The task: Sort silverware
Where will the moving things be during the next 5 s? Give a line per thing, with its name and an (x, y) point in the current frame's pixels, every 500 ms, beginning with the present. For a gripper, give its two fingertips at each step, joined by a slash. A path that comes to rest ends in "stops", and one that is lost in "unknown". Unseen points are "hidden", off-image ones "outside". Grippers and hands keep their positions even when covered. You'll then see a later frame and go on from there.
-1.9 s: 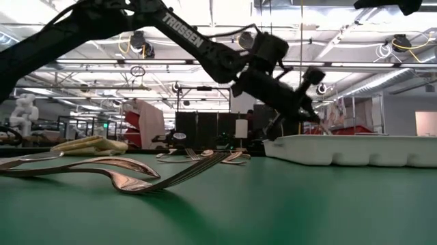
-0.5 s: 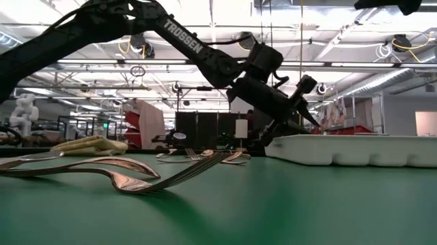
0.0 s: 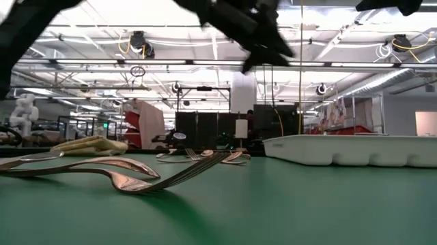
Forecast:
robot's left gripper: (287, 65)/(291, 57) (189, 69)/(191, 61) (99, 29)/(90, 9) outside outside outside outside outside outside outside outside
robot's right gripper: outside/(357, 6) (360, 4)/(358, 17) (345, 25)/(342, 35) outside/(264, 5) outside outside/(63, 3) outside/(48, 129) outside/(68, 123) (51, 101)/(89, 110) (50, 106)/(103, 122) (33, 125)/(93, 139)

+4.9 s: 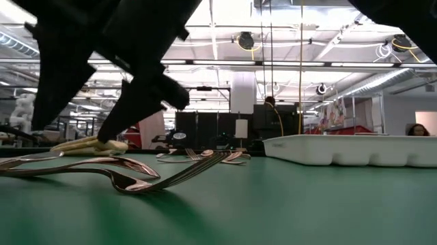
copper table knife: (17, 161) (17, 161) (24, 163) (71, 161) (168, 161) (210, 154) (237, 138) (269, 116) (277, 99) (265, 89) (255, 74)
large copper fork: (115, 176) (115, 176) (116, 177) (126, 177) (156, 172) (175, 168) stops
large copper spoon: (83, 165) (83, 165) (84, 166) (95, 166) (139, 166) (166, 165) stops
robot's left gripper: outside outside outside outside outside outside outside outside outside (19, 25)/(9, 9) (160, 31)/(157, 20)
robot's right gripper: (41, 122)/(99, 135) (40, 132)/(97, 142) (38, 165)/(98, 171) (80, 182)/(111, 181) (101, 184)/(102, 184) (94, 136)/(94, 136) (147, 108)/(147, 108) (200, 57)/(200, 57) (249, 29)/(249, 29) (250, 17)/(250, 17) (245, 2)/(245, 2)

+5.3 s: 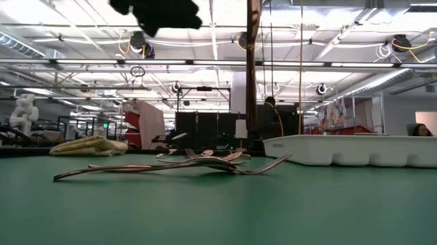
copper table knife: (252, 60) (253, 54) (233, 46) (229, 44) (229, 46) (238, 38) (269, 28) (319, 84) (325, 109) (320, 127) hidden
robot's left gripper: (204, 23)/(200, 11) (223, 38)/(219, 27) (230, 49)/(225, 39) (244, 38)/(241, 29) (241, 47)/(241, 46) (248, 19)/(249, 17) (279, 22)/(280, 20) (330, 80)/(331, 78) (333, 122)/(334, 120) (326, 133)/(335, 123) (325, 114)/(331, 101)

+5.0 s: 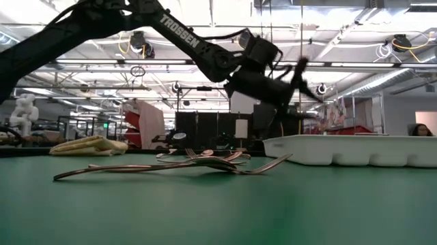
copper fork: (213, 159) (213, 159) (213, 159) (212, 159) (212, 159) (211, 159) (282, 94) (339, 106) (348, 131) hidden hidden
copper spoon: (205, 159) (205, 159) (205, 159) (206, 159) (207, 159) (208, 159) (214, 160) stops
robot's left gripper: (325, 114)/(331, 101) outside outside outside outside outside outside outside outside stops
robot's right gripper: outside outside outside (197, 98)/(208, 103) (201, 160)/(213, 159) (209, 158)/(209, 158) (270, 90)/(270, 90) (338, 109)/(338, 109) (344, 139)/(344, 139) (336, 145)/(348, 145) (289, 84)/(301, 89)

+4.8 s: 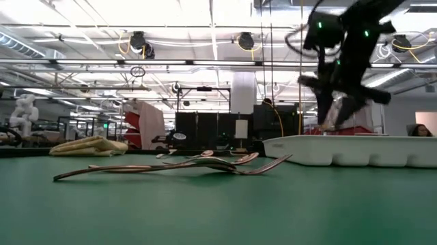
copper fork: (227, 152) (227, 152) (227, 152) (230, 148) (237, 139) (243, 130) (272, 88) (316, 65) (341, 89) hidden hidden
robot's right gripper: (319, 124)/(333, 127) (246, 72)/(256, 76) (228, 118)/(237, 120) (230, 141)/(240, 142) (243, 156)/(247, 157) (245, 146)/(245, 146) (260, 71)/(260, 71) (321, 62)/(321, 62) (348, 103)/(348, 103) (354, 136)/(354, 136) (358, 145)/(359, 146)

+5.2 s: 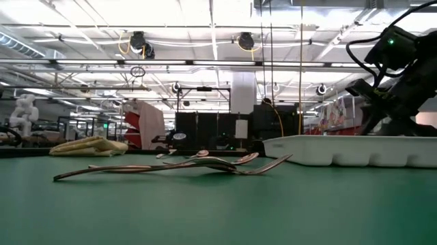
copper spoon: (216, 160) (216, 160) (216, 160) (216, 160) (216, 160) (216, 160) (215, 156) (212, 139) (209, 122) (244, 108) (288, 111)
robot's right gripper: (355, 143)/(362, 148) (324, 98)/(333, 110) (269, 17)/(273, 29) (245, 98)/(248, 105) (243, 143)/(251, 146) (245, 151)/(254, 153) (246, 161)/(255, 162) (254, 170)/(254, 170) (229, 128)/(229, 128) (284, 79)/(284, 79) (320, 95)/(320, 95)

